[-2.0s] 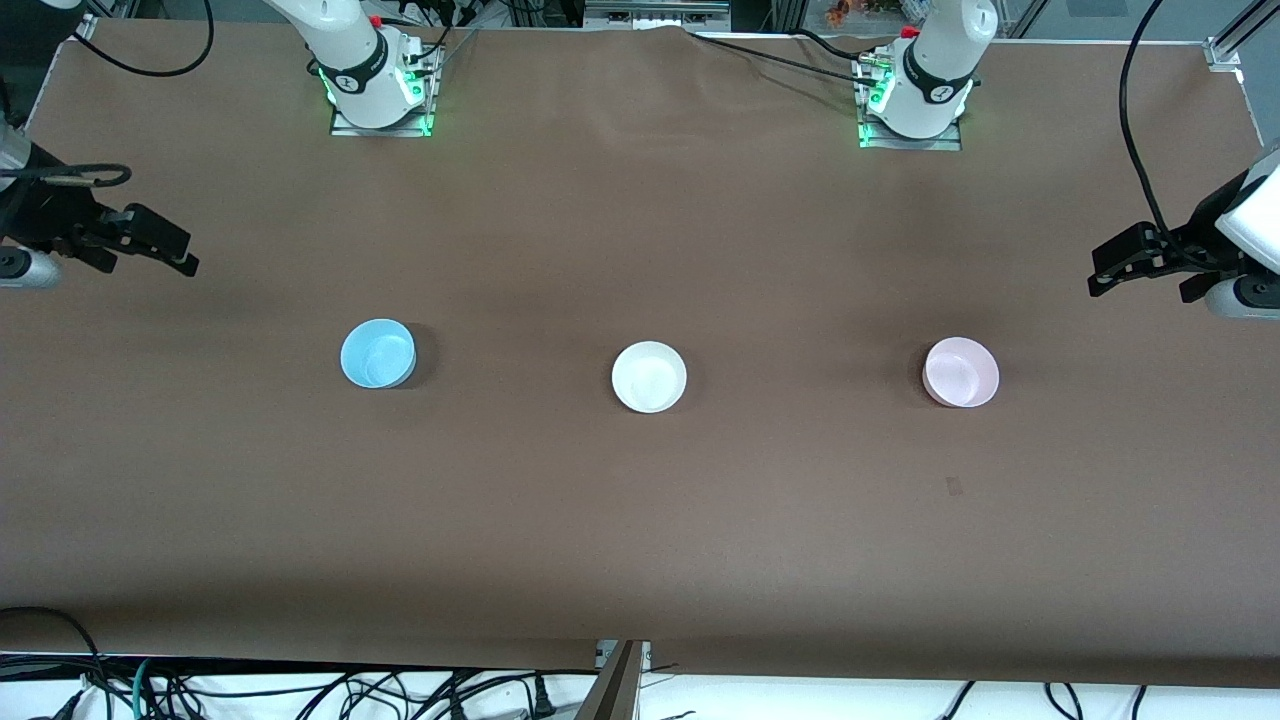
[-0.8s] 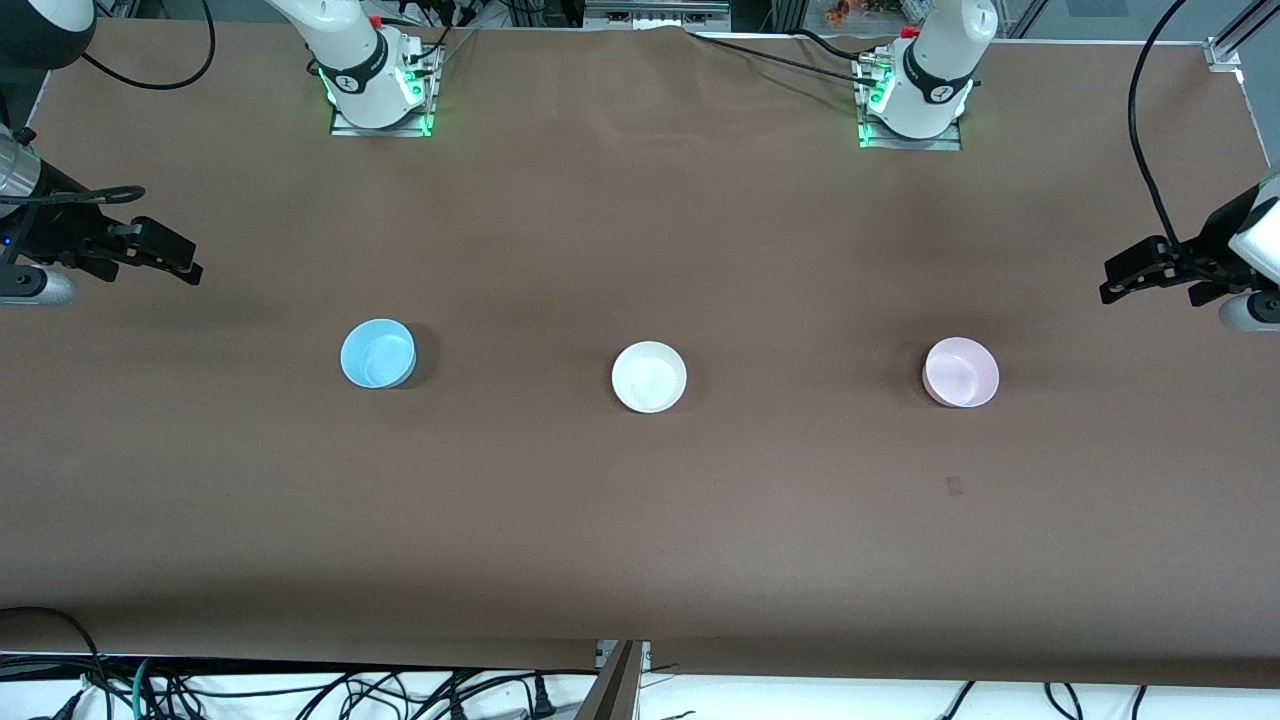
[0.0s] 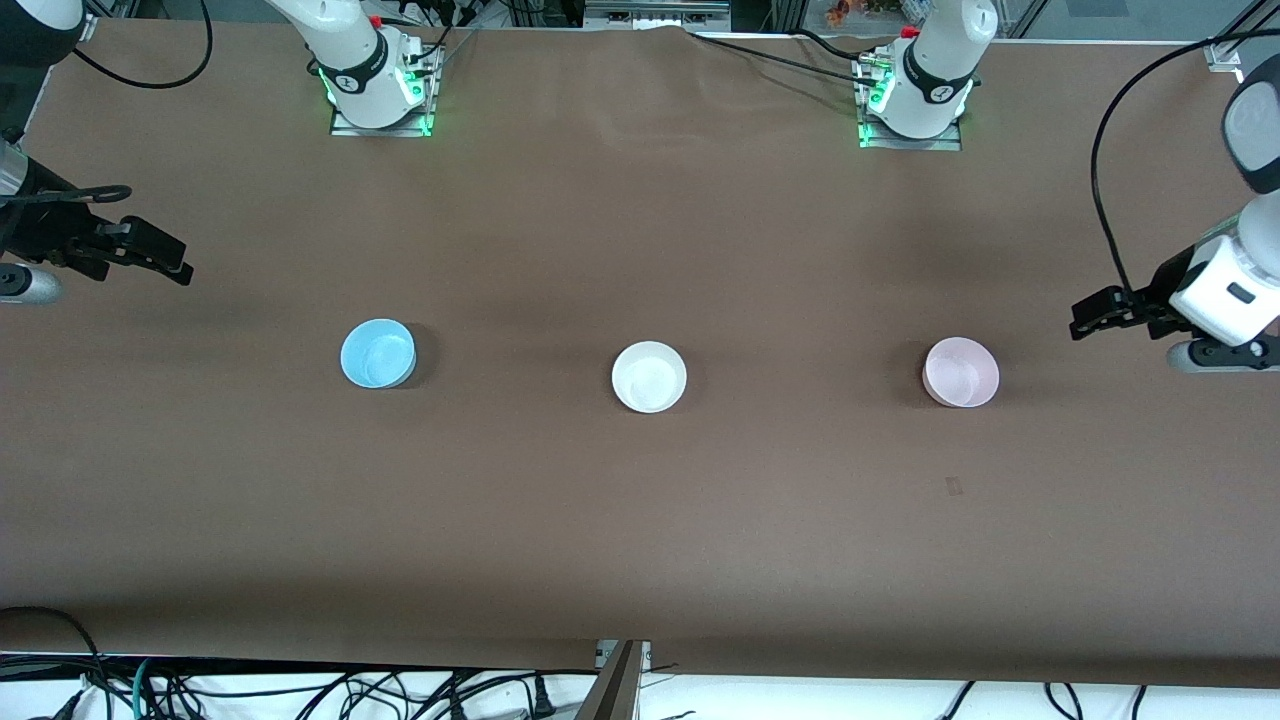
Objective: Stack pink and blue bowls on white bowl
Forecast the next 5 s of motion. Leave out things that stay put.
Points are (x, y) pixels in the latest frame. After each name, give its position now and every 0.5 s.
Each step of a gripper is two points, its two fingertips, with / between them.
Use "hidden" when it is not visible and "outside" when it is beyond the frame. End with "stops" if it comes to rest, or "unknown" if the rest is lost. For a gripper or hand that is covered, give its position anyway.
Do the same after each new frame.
robot's left gripper: (1074, 333)/(1146, 332) (1045, 343)/(1110, 340) (1023, 341)/(1084, 340) (1008, 338)/(1065, 336) (997, 334)/(1052, 331) (987, 337)/(1040, 335) (977, 341)/(1029, 337) (976, 346)/(1026, 341) (975, 365)/(1025, 359) (964, 368)/(1010, 362) (970, 370)/(1001, 366)
robot's right gripper: (109, 274)/(185, 278) (117, 266)/(193, 269) (136, 257)/(210, 259) (159, 266)/(230, 267) (176, 263)/(244, 265) (203, 277)/(267, 279) (224, 291)/(286, 292) (260, 320)/(318, 321) (278, 339)/(333, 339) (299, 356)/(350, 356) (315, 358)/(356, 358)

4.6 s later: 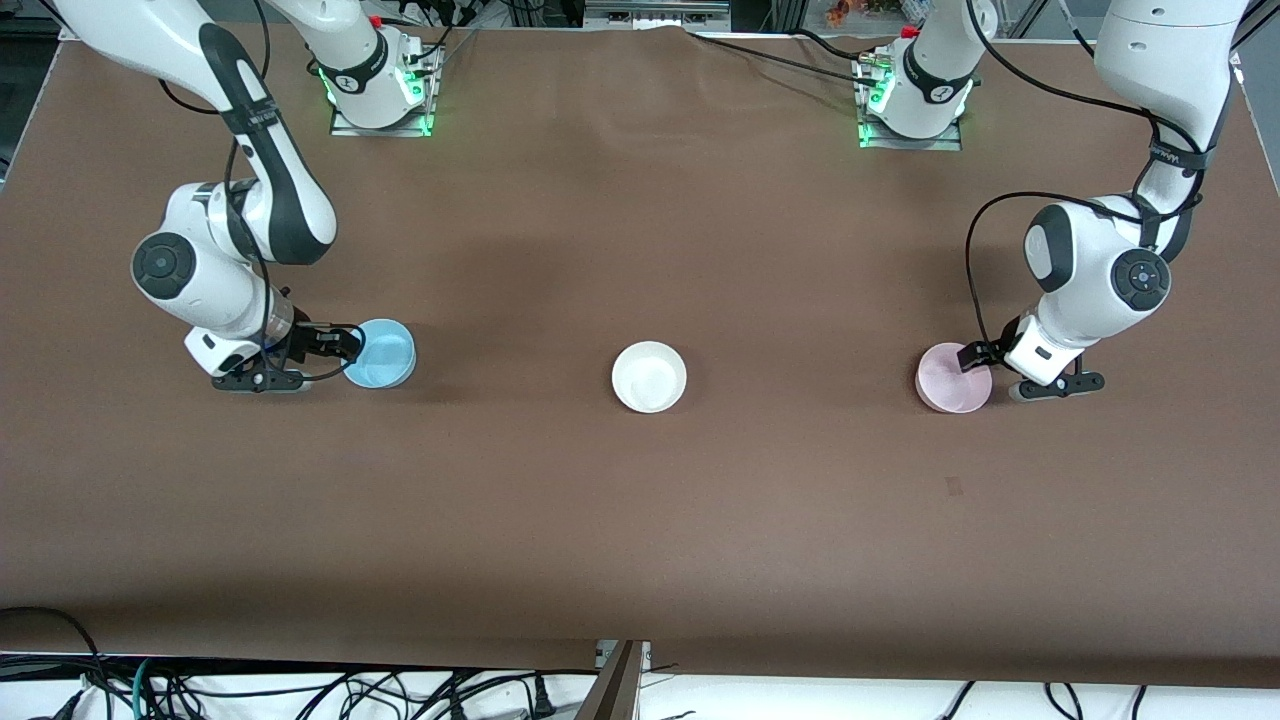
pink bowl: (952, 378) (953, 378) (955, 378) (956, 378) (960, 388) (964, 403) (944, 409) (891, 402) (837, 391) (791, 381) (745, 379)
blue bowl: (378, 354) (378, 354) (378, 354) (378, 354) (378, 354) (377, 355) (376, 356) (375, 359) (370, 363) (355, 361) (333, 353)
robot's left gripper: (964, 368)/(1009, 362) (972, 371)/(1000, 368) (980, 377)/(999, 375) (983, 376)/(991, 375) (989, 382)/(990, 382) (1002, 401)/(1003, 400) (972, 402)/(974, 401) (918, 384)/(920, 383) (863, 369)/(864, 368) (812, 357)/(814, 355) (760, 343)/(761, 342)
robot's right gripper: (303, 358)/(352, 358) (317, 357)/(356, 357) (324, 357)/(357, 357) (329, 357)/(356, 357) (332, 357)/(354, 357) (339, 357)/(350, 357) (345, 357)/(346, 357) (342, 361)/(343, 361) (334, 363)/(335, 363) (316, 364)/(318, 364) (295, 358)/(297, 358)

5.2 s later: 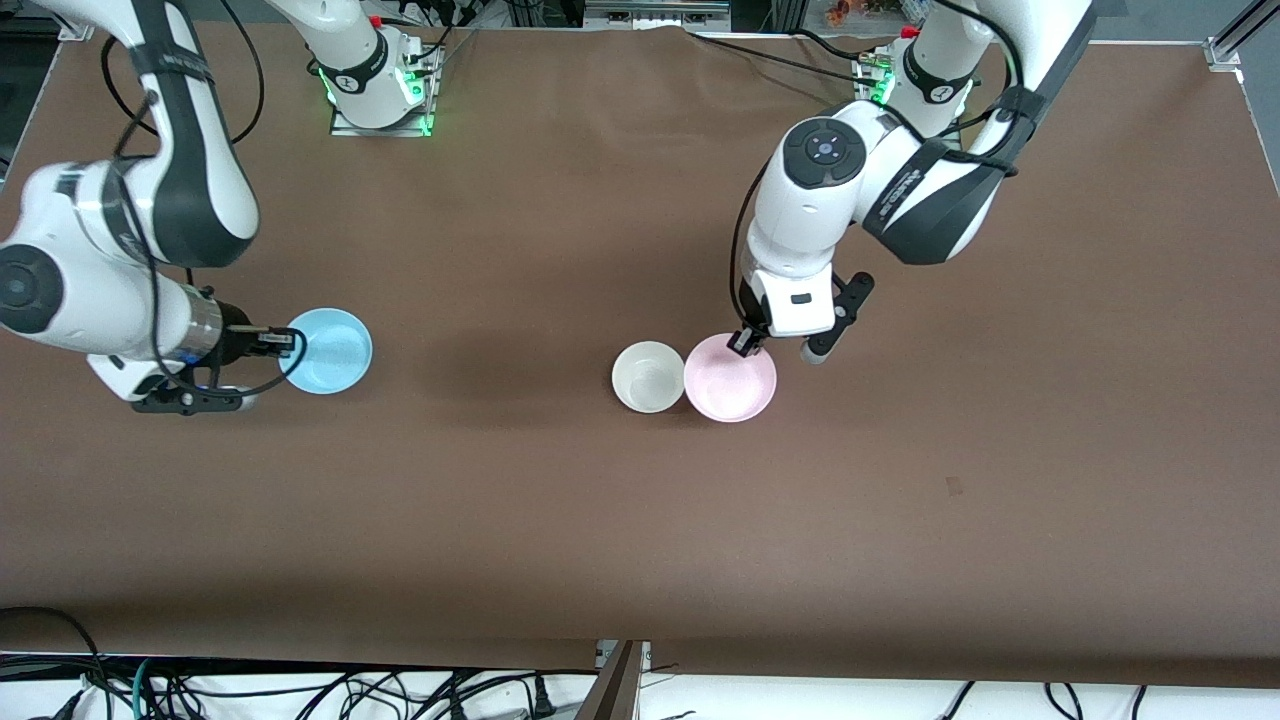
pink bowl: (730, 378) (707, 376) (684, 374) (671, 373) (659, 371) (654, 370) (652, 370) (649, 370) stops
blue bowl: (326, 350) (302, 328) (278, 306) (277, 304) (281, 304) stops
robot's left gripper: (748, 348)/(749, 347) (723, 350)/(724, 348) (699, 346)/(699, 344) (684, 343)/(685, 342) (671, 339)/(671, 338) (659, 336)/(659, 335) stops
robot's right gripper: (282, 350)/(284, 350) (244, 320)/(245, 320) (224, 302)/(225, 302) (229, 304)/(231, 304) (234, 305)/(235, 305) stops

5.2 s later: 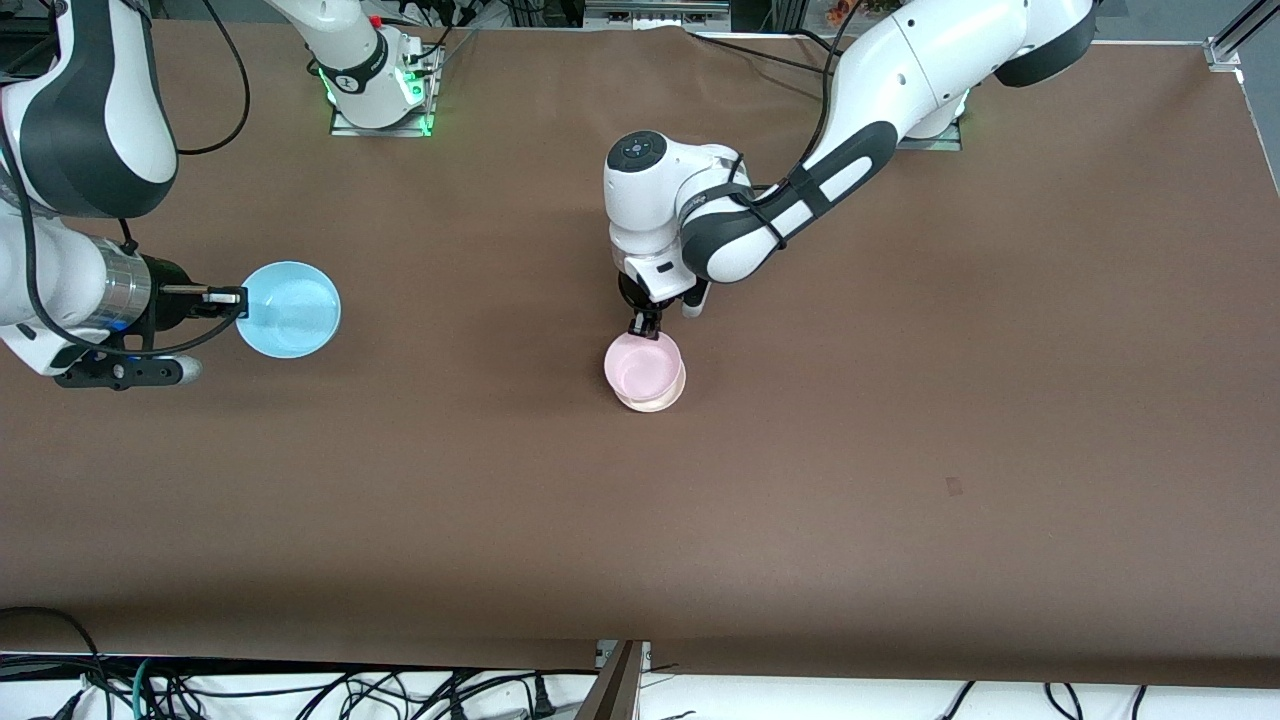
blue bowl: (288, 310) (288, 310) (288, 310) (324, 325) (361, 340) (429, 362) (550, 365) (625, 357) (649, 351) stops
robot's left gripper: (650, 336)/(651, 335) (651, 337)/(651, 336) (651, 340)/(653, 334) (642, 341)/(647, 328) (636, 332)/(641, 316) (706, 320)/(714, 304) (900, 314)/(912, 296) (1091, 293)/(1113, 278) (1154, 291)/(1190, 281) (1138, 288)/(1184, 276) (1092, 266)/(1166, 255)
robot's right gripper: (242, 310)/(244, 310) (242, 310)/(244, 310) (243, 310)/(244, 310) (244, 310)/(246, 310) (289, 324)/(290, 324) (389, 356)/(391, 356) (515, 358)/(516, 358) (596, 339)/(598, 339) (618, 339)/(619, 339) stops

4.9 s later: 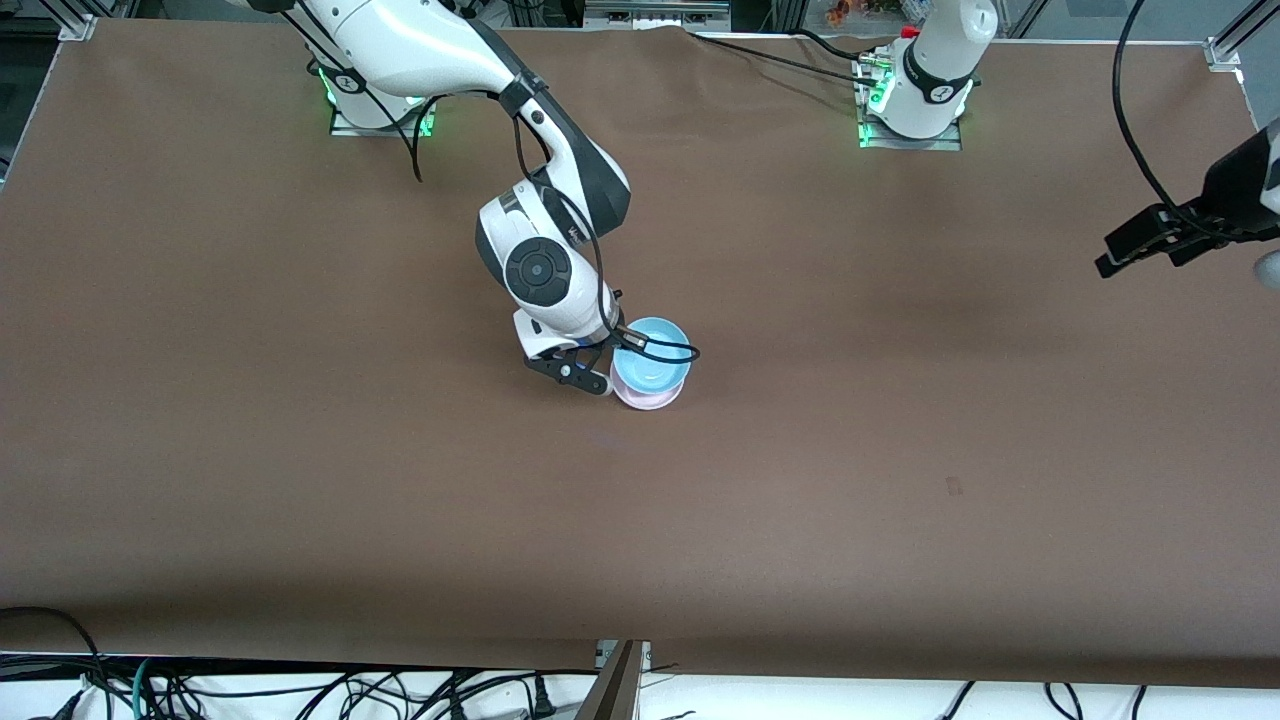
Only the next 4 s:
robot's left gripper: (1102, 269)/(1167, 258) (1084, 260)/(1162, 251) (1092, 244)/(1174, 245) (1090, 244)/(1172, 244) (1089, 242)/(1171, 242) (1105, 243)/(1186, 241) stops
robot's right gripper: (619, 342)/(620, 342) (615, 347)/(616, 348) (615, 360)/(616, 361) (616, 361)/(618, 361) (616, 361)/(617, 361) (602, 357)/(628, 366) (534, 374)/(587, 392) (344, 327)/(407, 345) (152, 240)/(220, 252)

